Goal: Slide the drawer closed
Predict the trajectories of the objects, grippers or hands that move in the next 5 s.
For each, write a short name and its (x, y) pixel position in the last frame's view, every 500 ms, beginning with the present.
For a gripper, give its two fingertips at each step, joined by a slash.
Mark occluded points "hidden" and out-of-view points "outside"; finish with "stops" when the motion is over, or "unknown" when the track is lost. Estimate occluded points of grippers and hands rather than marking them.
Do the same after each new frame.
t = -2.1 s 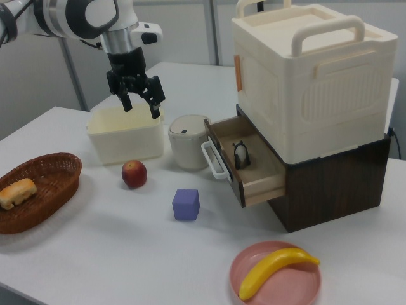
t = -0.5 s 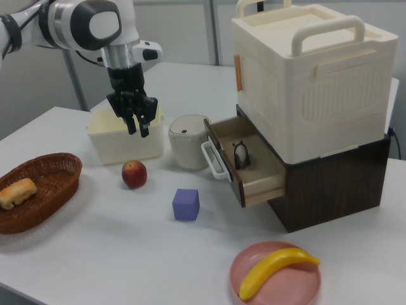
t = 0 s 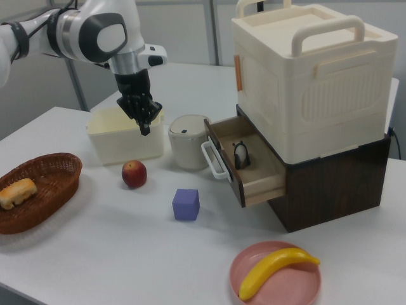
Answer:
wooden drawer with white handle: (242, 160) (242, 160) (242, 160) (242, 160) (242, 160) (244, 160) (246, 159) (248, 159) (250, 158) (252, 157) (254, 156)
toy penguin: (241, 155) (241, 155) (241, 155) (241, 155) (241, 155) (242, 155) (244, 154) (247, 154) (249, 153) (252, 152) (256, 151)
gripper: (148, 135)/(148, 135) (147, 141)/(147, 141) (166, 153)/(165, 153) (181, 163)/(181, 163) (196, 167)/(196, 166) (203, 164)/(203, 164) (209, 160)/(209, 160) (210, 164)/(210, 164) (213, 164)/(213, 164) (217, 162)/(216, 162) (220, 157)/(220, 157)

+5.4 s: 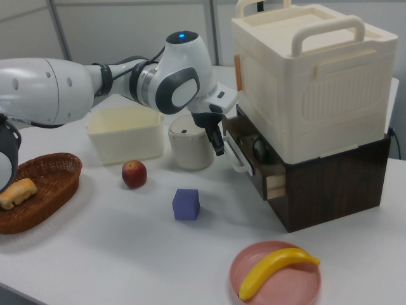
wooden drawer with white handle: (256, 155) (258, 154) (260, 153) (262, 152) stops
gripper: (223, 155)/(222, 155) (226, 153)/(226, 153) (232, 154)/(231, 154) (239, 154)/(238, 154) (244, 153)/(244, 152) (242, 155)/(242, 154) (204, 157)/(203, 157) (174, 131)/(174, 131) (158, 114)/(150, 111) (159, 112)/(138, 108) (150, 117)/(126, 110)

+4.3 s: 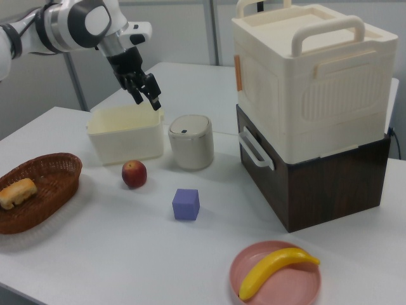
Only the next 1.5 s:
gripper: (158, 109)/(142, 104) (154, 116)/(131, 111) (149, 116)/(125, 108) (149, 114)/(125, 106)

